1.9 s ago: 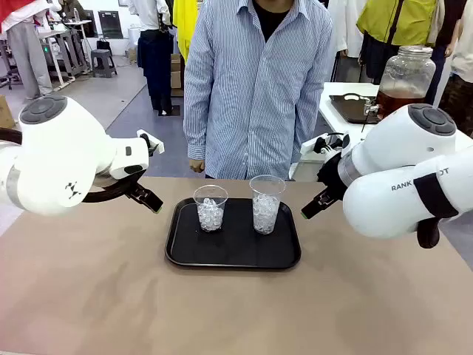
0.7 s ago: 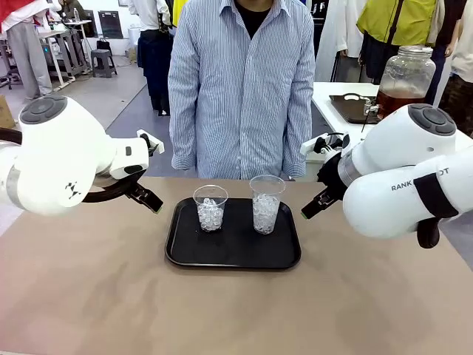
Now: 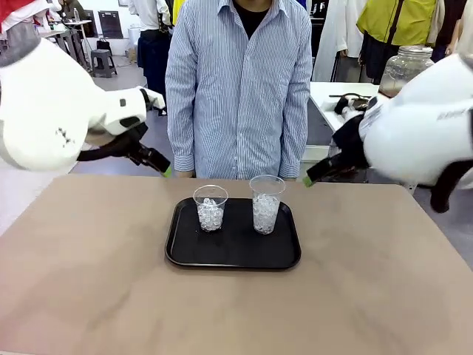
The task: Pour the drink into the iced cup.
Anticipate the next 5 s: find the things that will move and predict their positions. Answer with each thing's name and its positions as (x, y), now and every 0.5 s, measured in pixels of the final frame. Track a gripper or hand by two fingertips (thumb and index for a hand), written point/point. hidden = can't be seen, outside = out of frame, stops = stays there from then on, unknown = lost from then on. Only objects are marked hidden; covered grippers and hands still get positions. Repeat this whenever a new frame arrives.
hand on the left: (191, 180)/(186, 183) (192, 180)/(187, 183) (193, 180)/(188, 183) (194, 179)/(188, 183) (196, 179)/(191, 183) (198, 179)/(193, 183) (200, 179)/(195, 182) (202, 178)/(197, 181) (204, 178)/(199, 180) (204, 176)/(199, 178) (204, 174)/(200, 176)
hand on the right: (285, 185)/(288, 189) (285, 185)/(288, 188) (285, 184)/(289, 188) (285, 183)/(289, 187) (286, 183)/(290, 187) (286, 184)/(290, 188) (286, 184)/(290, 188) (288, 184)/(292, 187) (291, 180)/(295, 184) (296, 139)/(300, 144) (293, 126)/(286, 139)
robot's left gripper: (167, 173)/(142, 161) (160, 161)/(136, 163) (158, 160)/(137, 168) (155, 162)/(134, 169) (147, 150)/(131, 167) (147, 146)/(138, 169) (147, 140)/(142, 167) (147, 131)/(143, 160) stops
robot's right gripper: (332, 174)/(306, 181) (338, 160)/(319, 151) (333, 168)/(317, 155) (336, 167)/(320, 153) (331, 168)/(324, 140) (331, 168)/(331, 135) (328, 171)/(328, 139) stops

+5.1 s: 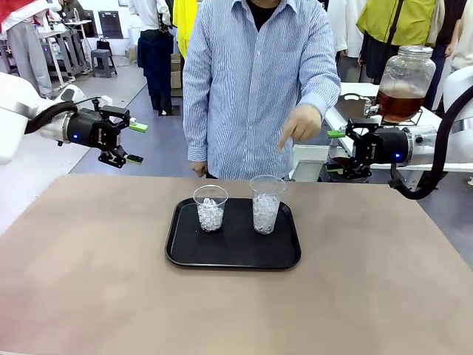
hand on the right: (290, 135)/(278, 152) (280, 155)/(272, 172) (283, 156)/(275, 177) (280, 156)/(272, 175) (278, 153)/(270, 172) (279, 149)/(273, 169) (278, 146)/(274, 167) (281, 145)/(275, 167) (282, 145)/(277, 169) (281, 145)/(276, 168) (282, 150)/(280, 169)
robot's right gripper: (326, 168)/(327, 136) (326, 168)/(327, 136) (326, 168)/(327, 136) (326, 167)/(327, 136) (324, 166)/(327, 152) (321, 168)/(325, 160) (320, 165)/(324, 164) (310, 174)/(315, 191) (306, 179)/(312, 197) (304, 181)/(310, 198) (293, 185)/(298, 203)

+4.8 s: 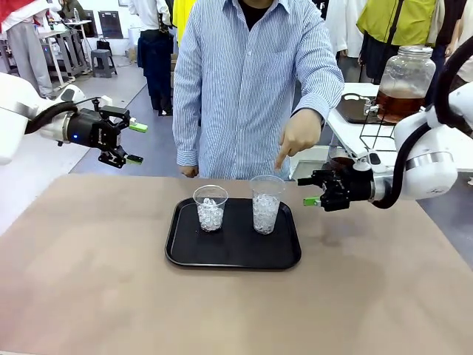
tall clear plastic cup with ice: (266, 205) (266, 205) (266, 205) (266, 205) (266, 205) (266, 205) (266, 205) (265, 203) (267, 190) (270, 154) (271, 144)
hand on the left: (196, 175)/(191, 177) (196, 176)/(192, 177) (197, 176)/(193, 177) (197, 177)/(192, 178) (195, 177)/(191, 180) (188, 180)/(183, 183) stops
hand on the right: (282, 146)/(277, 168) (284, 157)/(283, 172) (286, 169)/(289, 175) (286, 176)/(291, 180) (285, 180)/(289, 184) (281, 184)/(286, 188) stops
robot's right gripper: (297, 184)/(303, 201) (287, 189)/(292, 207) (279, 195)/(284, 213) (275, 195)/(280, 214) (268, 196)/(273, 215) (259, 197)/(263, 215) (256, 197)/(260, 216) (253, 200)/(255, 212) (253, 189)/(257, 200) (257, 146)/(262, 155) (257, 138)/(262, 147)

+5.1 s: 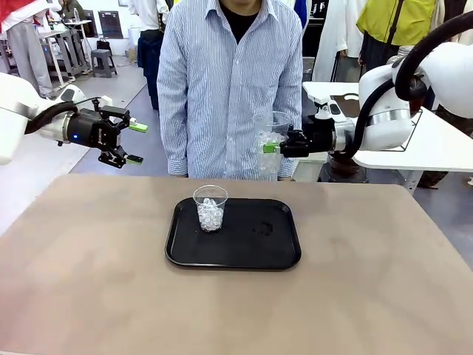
hand on the left: (186, 182)/(180, 185) (186, 181)/(181, 184) (186, 179)/(182, 182) (193, 177)/(188, 179) (203, 168)/(200, 170) (206, 166)/(203, 169) (205, 166)/(202, 169) (202, 167)/(198, 169) (200, 168)/(197, 170) stops
hand on the right: (279, 183)/(283, 187) (271, 168)/(281, 169) (250, 122)/(280, 111) (251, 122)/(283, 116) (253, 124)/(284, 119) (253, 124)/(283, 118) (253, 124)/(283, 118) (253, 124)/(283, 117) (255, 125)/(284, 118) (252, 126)/(282, 120) (250, 126)/(278, 119)
robot's right gripper: (257, 139)/(262, 148) (258, 139)/(262, 148) (258, 139)/(262, 148) (258, 139)/(262, 148) (258, 139)/(262, 148) (258, 139)/(262, 148) (258, 139)/(262, 148) (258, 139)/(262, 148) (259, 139)/(264, 148) (276, 140)/(284, 152) (307, 151)/(317, 164)

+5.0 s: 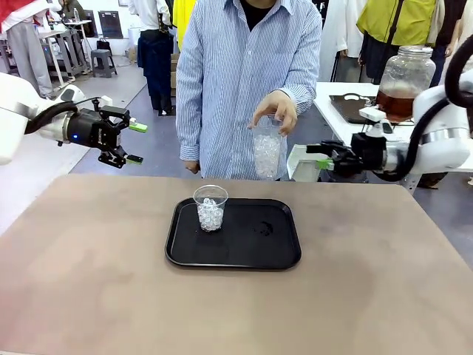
tall clear plastic cup with ice: (268, 147) (269, 147) (273, 145) (276, 142) (295, 132) (323, 117) (337, 121) (346, 125) (350, 124) (356, 127) (356, 126)
hand on the left: (198, 171)/(194, 173) (204, 170)/(201, 173) (223, 165)/(221, 171) (242, 160)/(242, 168) (280, 139)/(281, 146) (331, 108)/(332, 110) (361, 87)/(363, 83) (378, 76)/(379, 67) (378, 75)/(378, 67) (373, 96)/(378, 89) (373, 96)/(378, 89)
hand on the right: (250, 126)/(278, 119) (252, 127)/(280, 120) (259, 125)/(285, 122) (266, 123)/(289, 123) (285, 116)/(303, 115) (312, 104)/(324, 102) (334, 111)/(342, 107) (349, 118)/(355, 112) (354, 115)/(359, 109) stops
robot's right gripper: (307, 151)/(317, 164) (321, 159)/(330, 174) stops

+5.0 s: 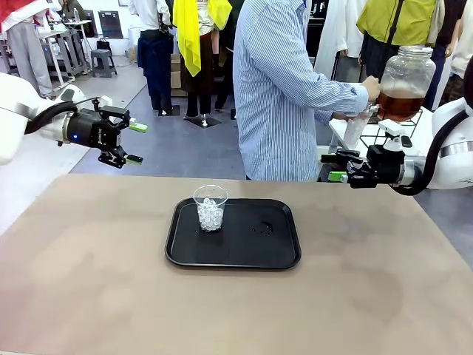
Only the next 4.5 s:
tall clear plastic cup with ice: (356, 126) (356, 125) (356, 125) (356, 125) (356, 125) (356, 125) (356, 125) (356, 125) (355, 125) (347, 127)
hand on the left: (373, 96)/(378, 89) (379, 99)/(385, 93) (380, 99)/(386, 94) (380, 99)/(386, 94) (380, 99)/(386, 95) (380, 99)/(387, 95) (380, 99)/(386, 93) (376, 97)/(382, 92) (367, 101)/(371, 95) (366, 100)/(370, 96)

